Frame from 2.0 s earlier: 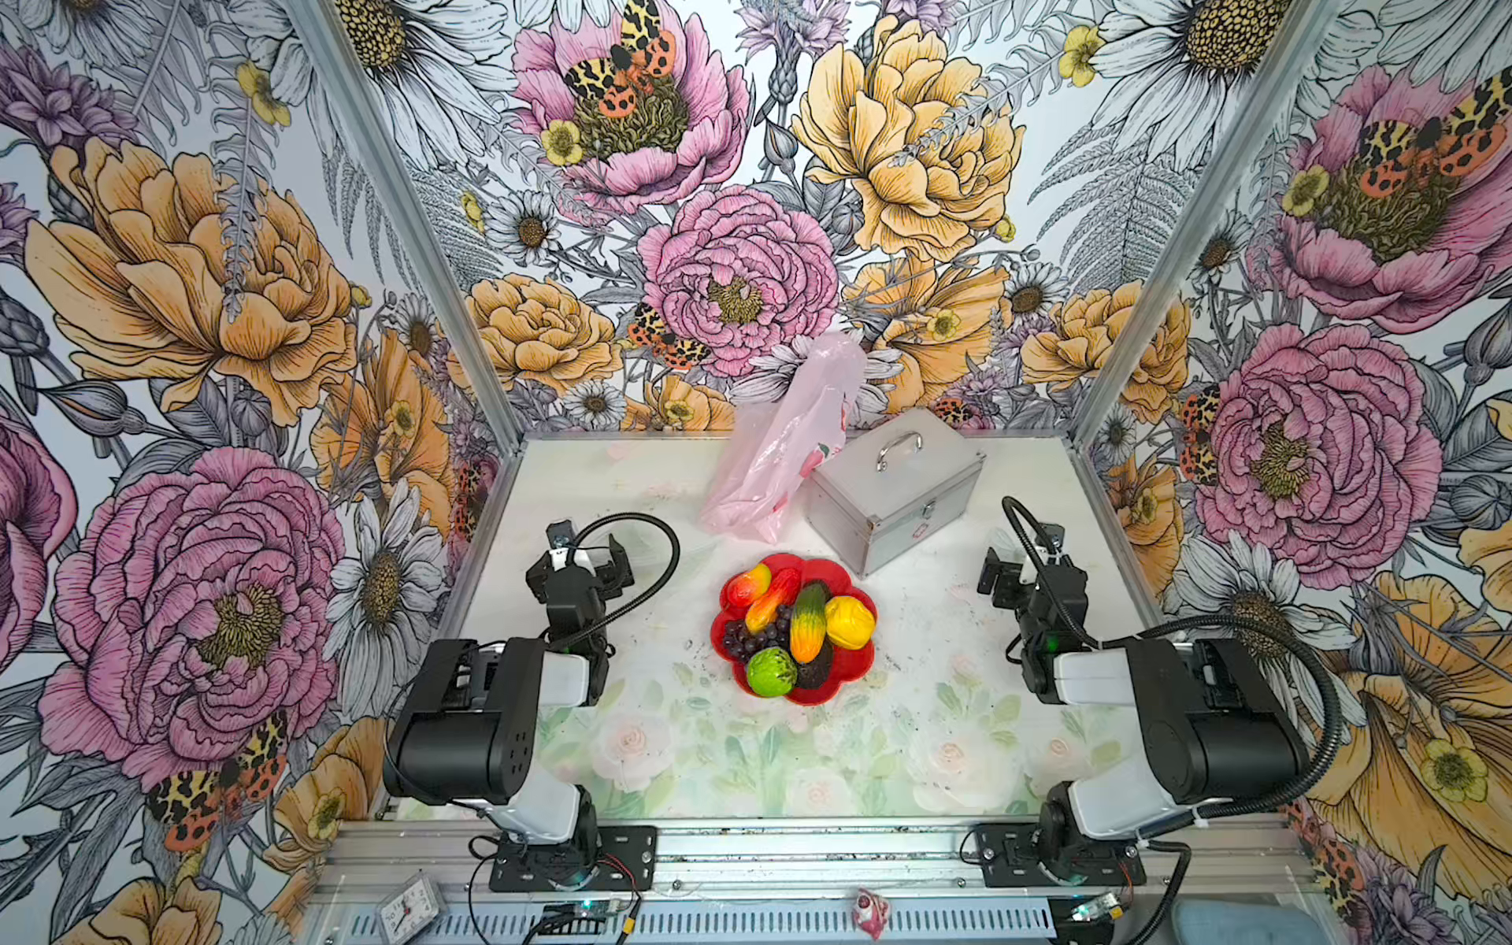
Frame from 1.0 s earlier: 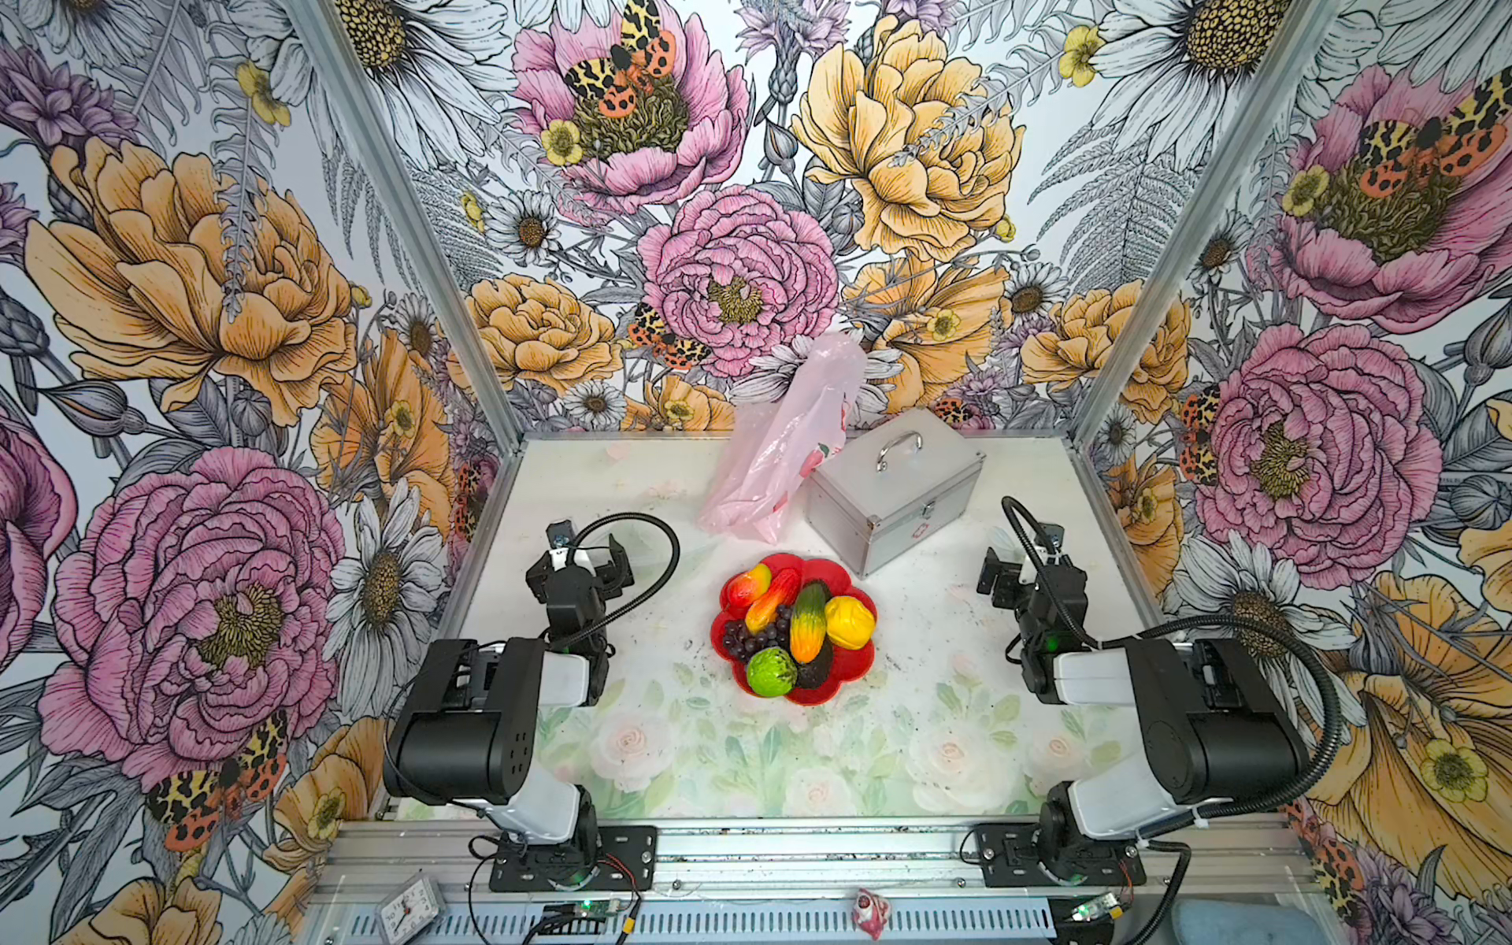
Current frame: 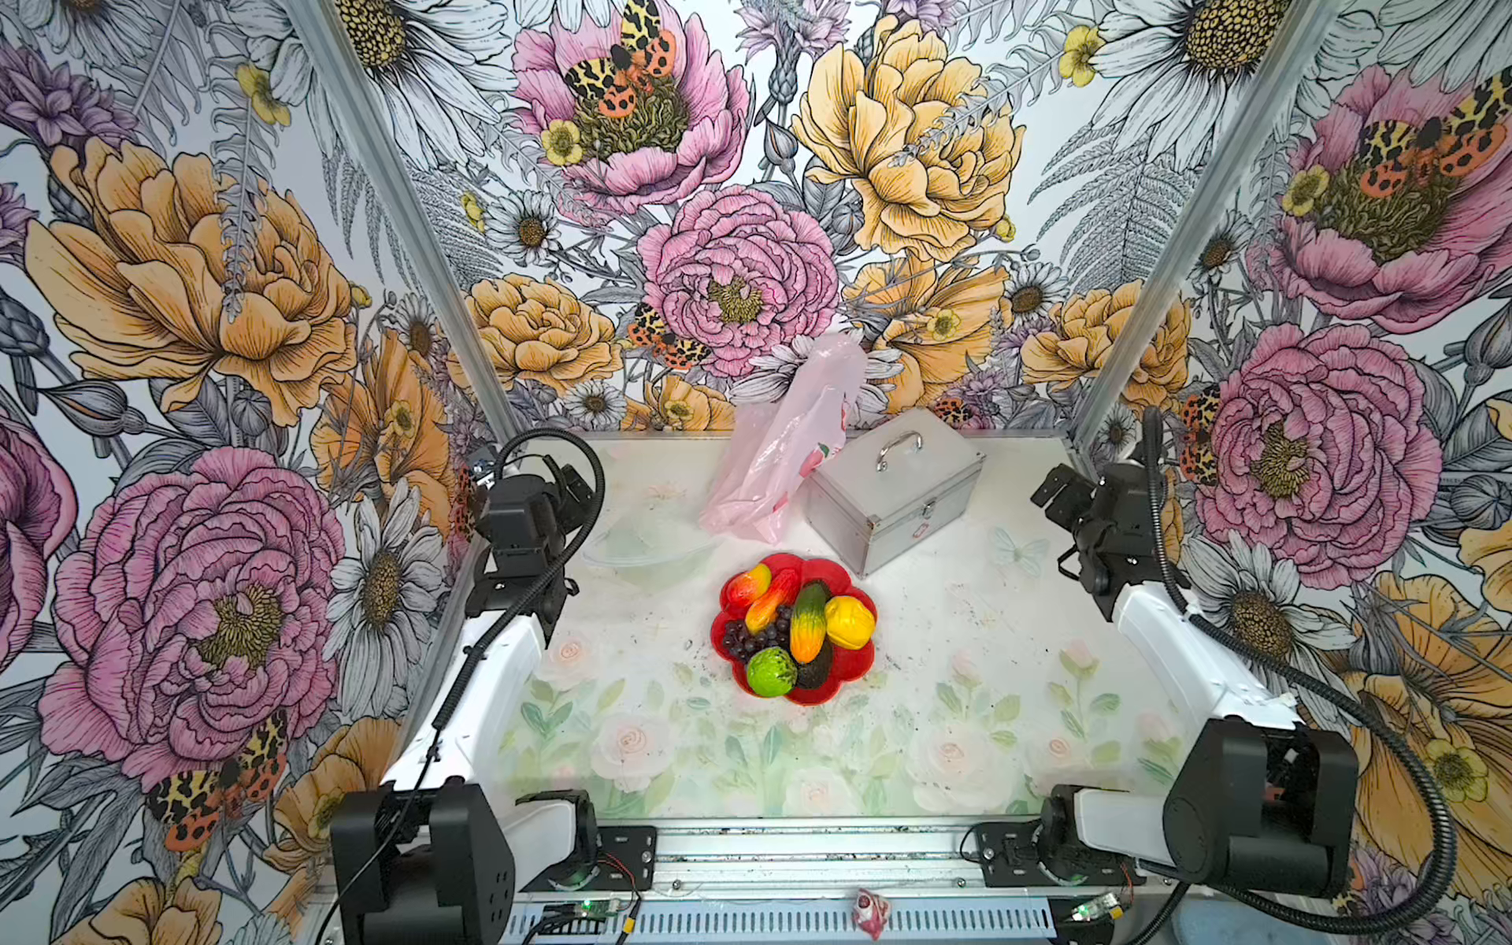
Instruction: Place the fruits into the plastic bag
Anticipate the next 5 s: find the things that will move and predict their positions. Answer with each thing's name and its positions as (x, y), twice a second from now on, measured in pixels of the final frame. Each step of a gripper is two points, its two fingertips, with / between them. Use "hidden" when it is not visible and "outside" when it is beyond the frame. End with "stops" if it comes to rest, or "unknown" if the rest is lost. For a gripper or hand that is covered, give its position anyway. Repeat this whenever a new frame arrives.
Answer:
pink plastic bag: (782, 444) (782, 444) (782, 444) (782, 444) (769, 425) (811, 490) (867, 532) (879, 524) (879, 524) (879, 524) (891, 532)
robot's left gripper: (516, 504)/(573, 470) (657, 459)/(717, 444) (762, 459)/(819, 465) (789, 460)/(791, 460) (782, 430)/(783, 431) (861, 458)/(862, 458) (905, 536)/(955, 548) (826, 452)/(889, 456) (675, 498)/(728, 475) (713, 493)/(752, 477) (770, 473)/(771, 473)
robot's right gripper: (1050, 473)/(1104, 507) (957, 413)/(990, 444) (955, 413)/(985, 446) (963, 419)/(993, 452) (953, 402)/(980, 437) (949, 406)/(977, 441) (977, 432)/(1012, 473) (970, 410)/(1009, 449) (926, 427)/(972, 453) (925, 427)/(971, 452) (924, 413)/(967, 441)

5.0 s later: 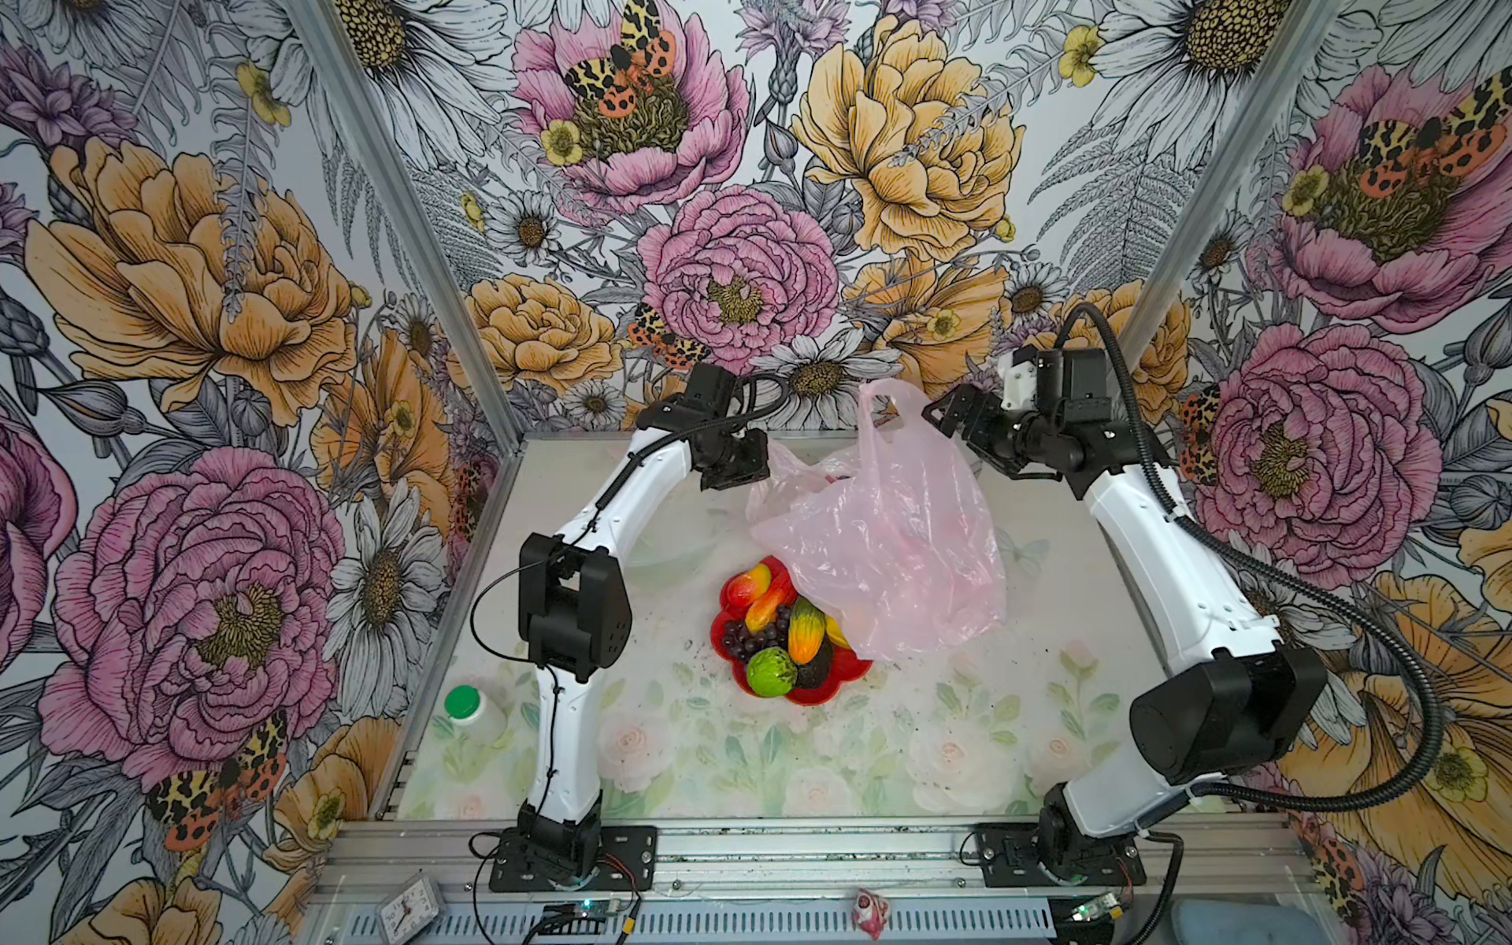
pink plastic bag: (891, 532) (919, 553) (924, 559) (931, 558) (931, 549) (932, 547) (935, 554) (900, 508) (768, 425) (704, 439) (690, 269)
robot's left gripper: (770, 473)/(771, 473) (827, 459)/(828, 459) (857, 467)/(859, 467) (879, 467)/(880, 467) (906, 457)/(907, 457) (918, 465)/(919, 466) (917, 474)/(918, 475) (814, 425)/(815, 424) (632, 371)/(634, 370) (565, 447)/(566, 446) (616, 273)/(618, 272)
robot's right gripper: (924, 413)/(967, 441) (935, 404)/(971, 437) (981, 446)/(1031, 481) (989, 436)/(1034, 468) (981, 423)/(1021, 452) (968, 412)/(1010, 442) (989, 421)/(1013, 438) (1058, 401)/(1059, 402) (898, 304)/(899, 304) (821, 360)/(822, 360) (801, 211)/(801, 211)

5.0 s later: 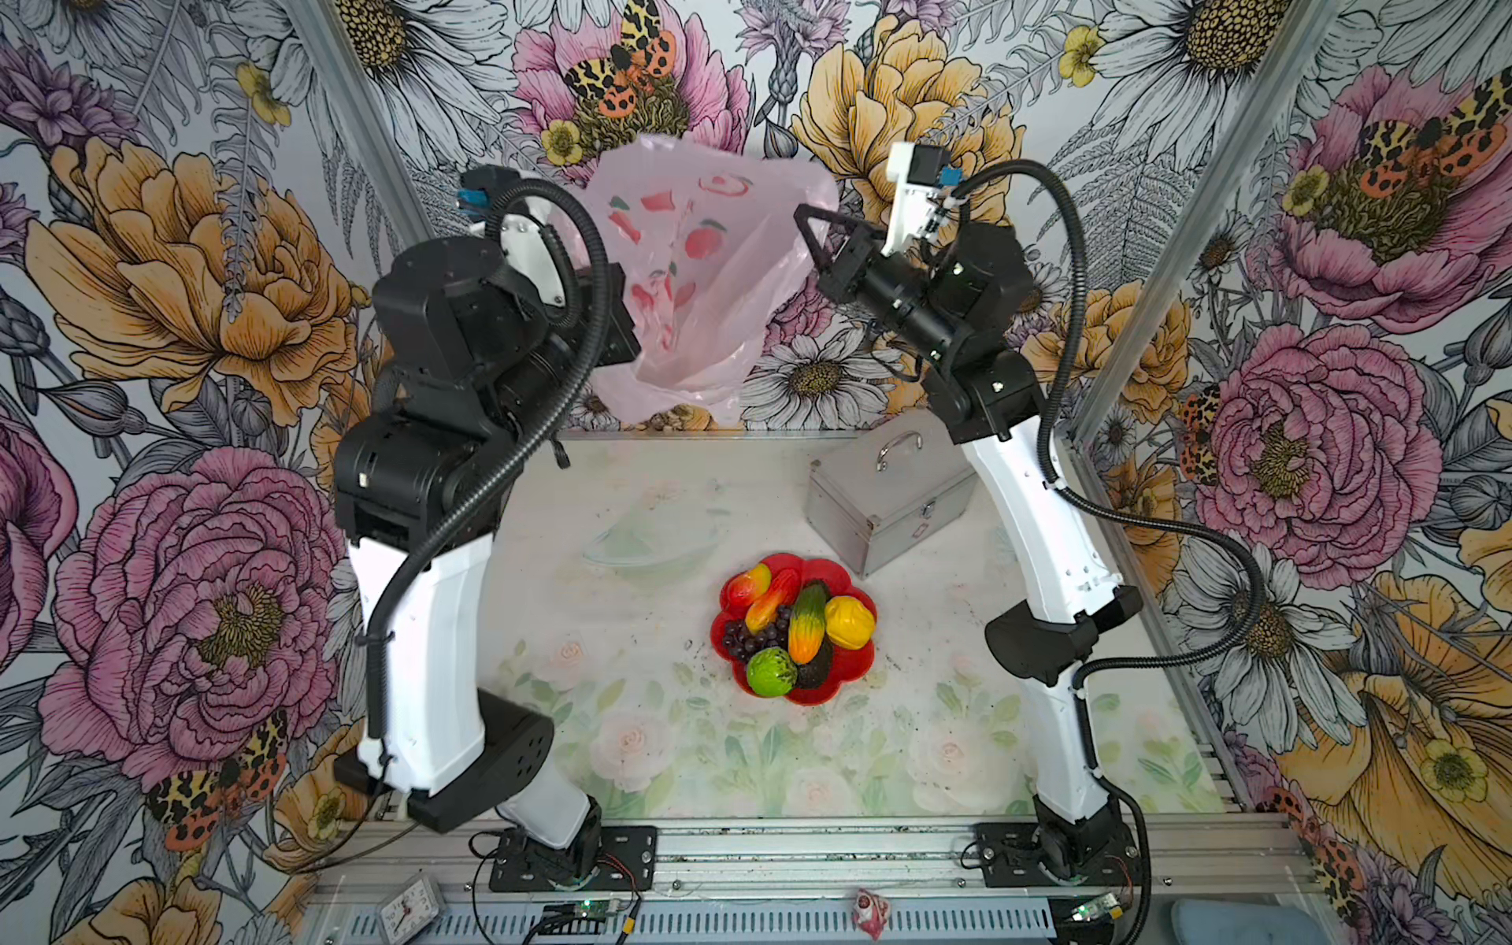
pink plastic bag: (690, 269) (678, 480) (721, 265) (696, 358) (704, 438) (701, 343) (695, 462) (642, 342) (636, 395) (662, 459) (682, 484)
robot's left gripper: (616, 273)/(618, 272) (601, 540)/(603, 539) (597, 279)/(599, 279) (634, 518)/(635, 517) (578, 370)/(580, 370) (543, 270)/(545, 270) (547, 439)/(549, 438) (555, 266)/(557, 265) (603, 525)/(604, 524) (609, 559)/(610, 558) (633, 556)/(635, 555)
robot's right gripper: (801, 211)/(801, 211) (775, 486)/(776, 486) (794, 185)/(794, 185) (776, 486)/(777, 486) (769, 256)/(770, 256) (812, 204)/(813, 204) (772, 327)/(773, 327) (766, 239)/(768, 239) (756, 443)/(757, 443) (754, 455)/(755, 455) (773, 457)/(800, 459)

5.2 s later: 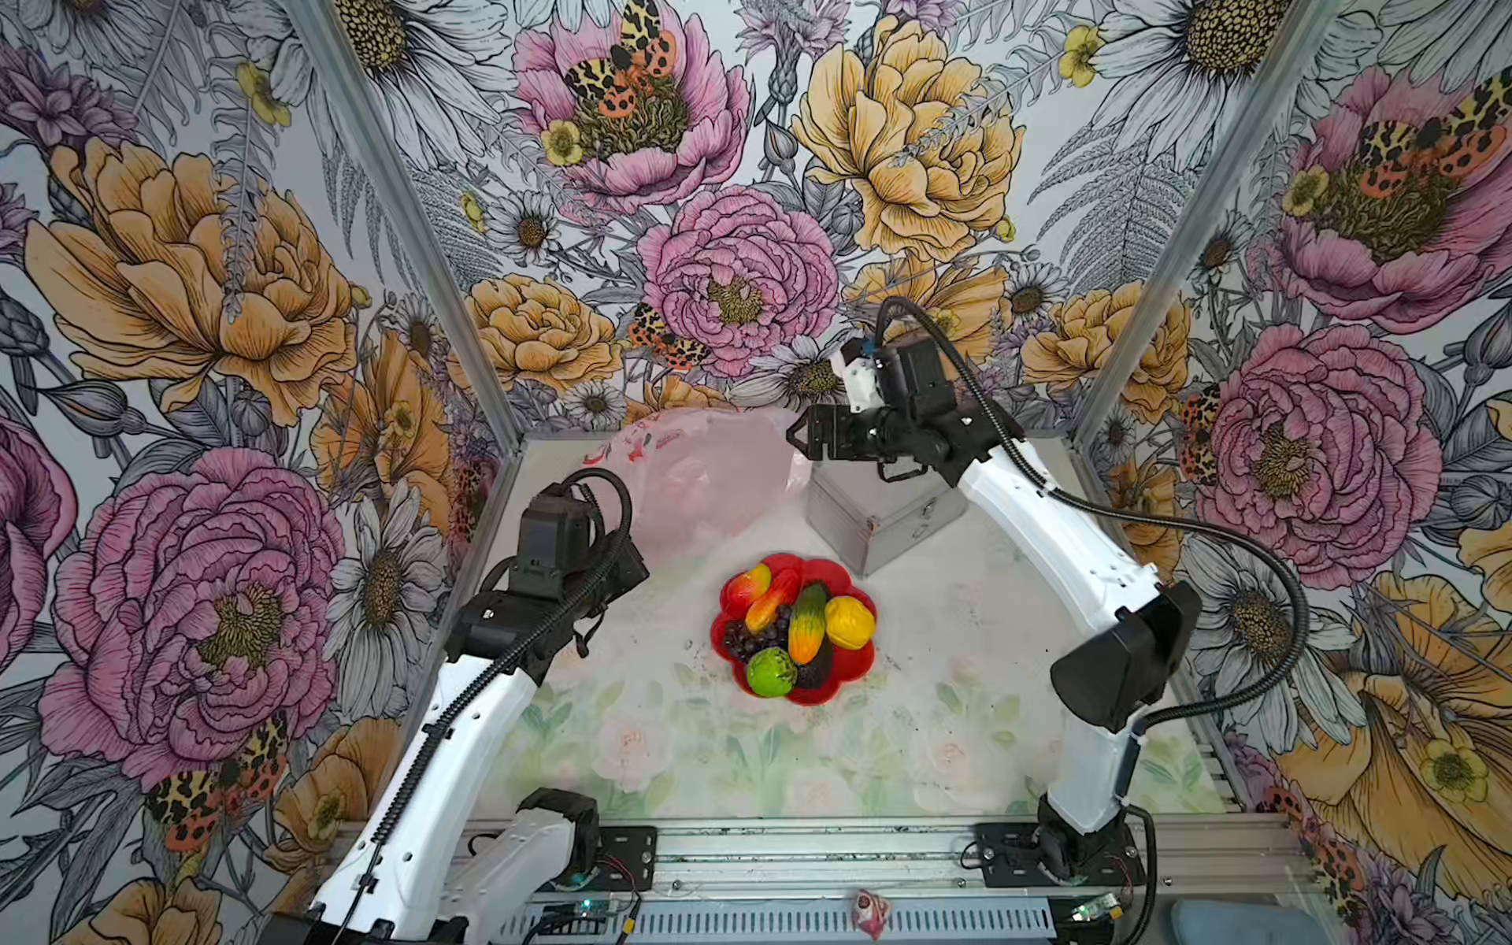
yellow lemon: (848, 621) (848, 621) (848, 621) (848, 621) (848, 621) (848, 619) (850, 613) (855, 609) (847, 604) (820, 572) (790, 519)
robot's left gripper: (637, 554)/(638, 553) (671, 561)/(672, 560) (682, 566)/(683, 566) (678, 573)/(679, 572) stops
robot's right gripper: (791, 434)/(837, 436) (820, 500)/(871, 502) (841, 611)/(891, 604) (841, 638)/(873, 599) (840, 646)/(865, 604) (842, 639)/(863, 604) (848, 620)/(860, 603) (859, 626)/(873, 609) (849, 627)/(865, 611) (808, 585)/(825, 575) (781, 524)/(797, 521)

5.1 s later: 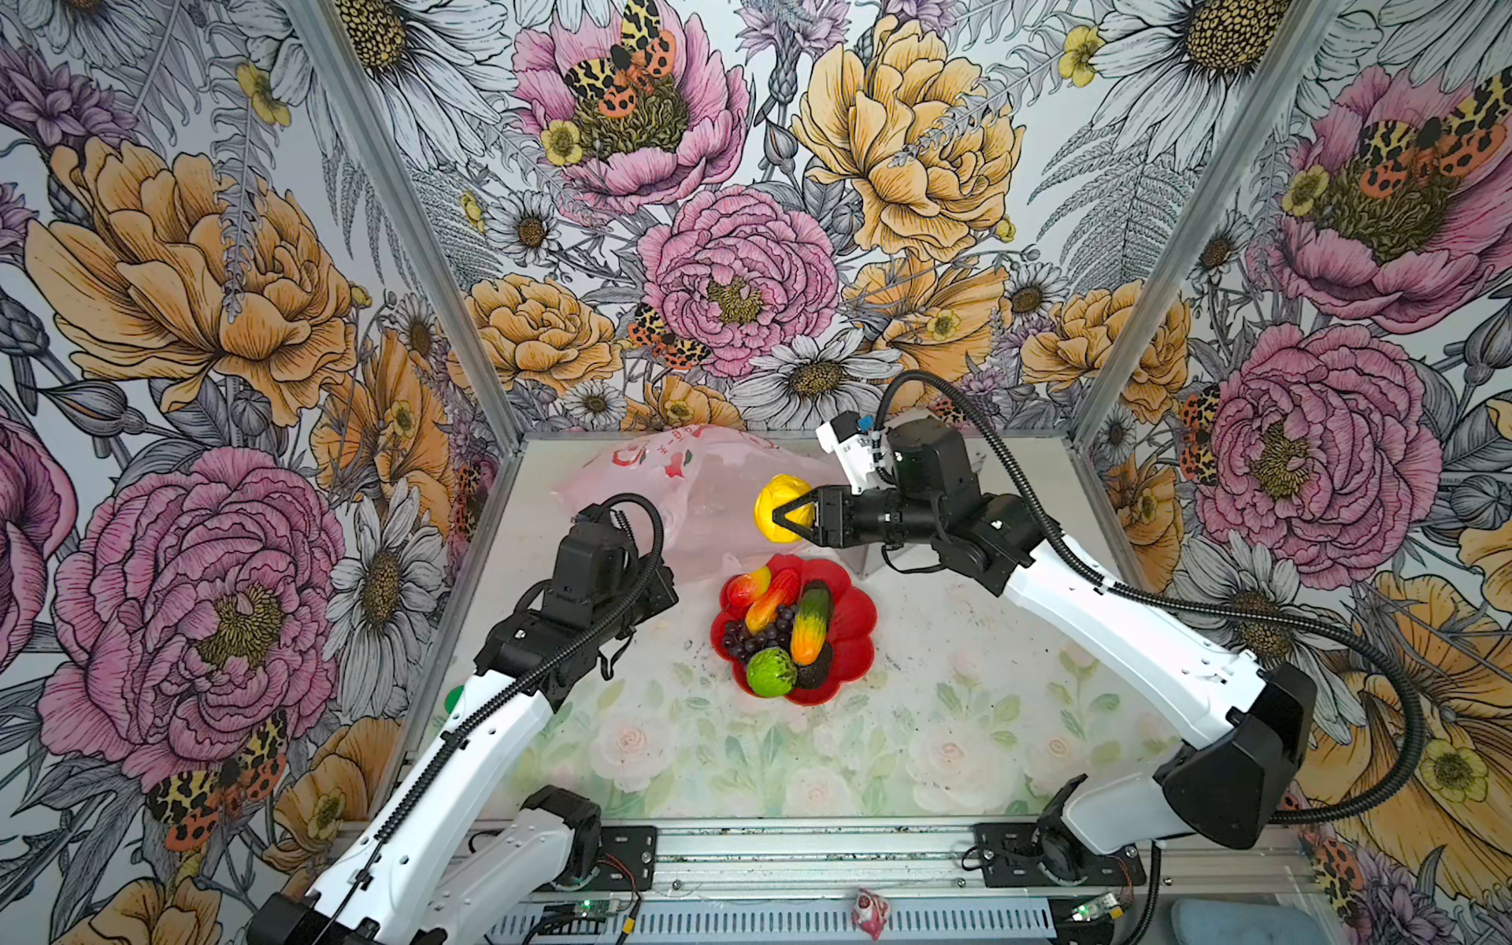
yellow lemon: (784, 508) (753, 509) (731, 508) (723, 508) hidden hidden hidden hidden (678, 520) stops
robot's left gripper: (669, 574)/(670, 573) (674, 575)/(675, 574) (691, 560)/(692, 560) stops
robot's right gripper: (776, 516)/(793, 514) (742, 510)/(759, 513) (716, 511)/(734, 517) (717, 508)/(734, 517) (700, 480)/(726, 496) (688, 477)/(728, 496) (691, 477)/(730, 493) (733, 496)/(771, 505) (800, 603)/(847, 606) (804, 622)/(842, 626) (791, 617)/(825, 621)

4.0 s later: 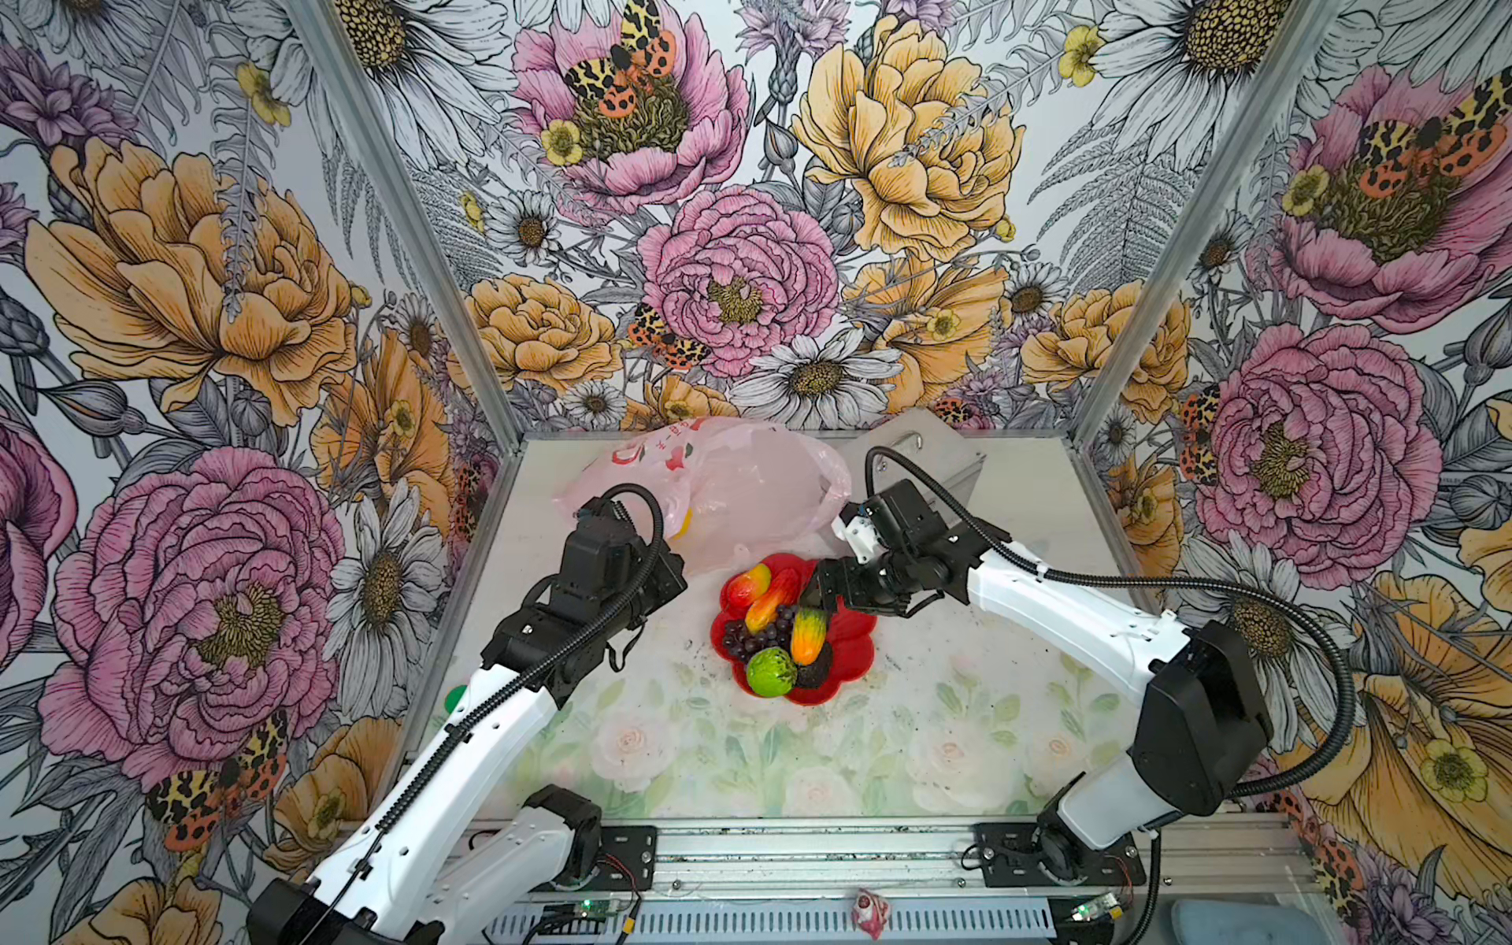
green and orange papaya: (810, 621) (810, 622) (809, 623) (808, 624) (808, 622) (810, 612) (800, 581) (771, 536) (745, 519) (732, 511) (724, 506)
robot's right gripper: (800, 603)/(847, 606) (804, 622)/(842, 626) (791, 617)/(825, 621) (791, 620)/(819, 623) (795, 619)/(819, 622) (800, 604)/(823, 608) (787, 571)/(808, 576) (762, 518)/(781, 526) (737, 513)/(755, 524) (724, 498)/(741, 511) (720, 499)/(735, 514)

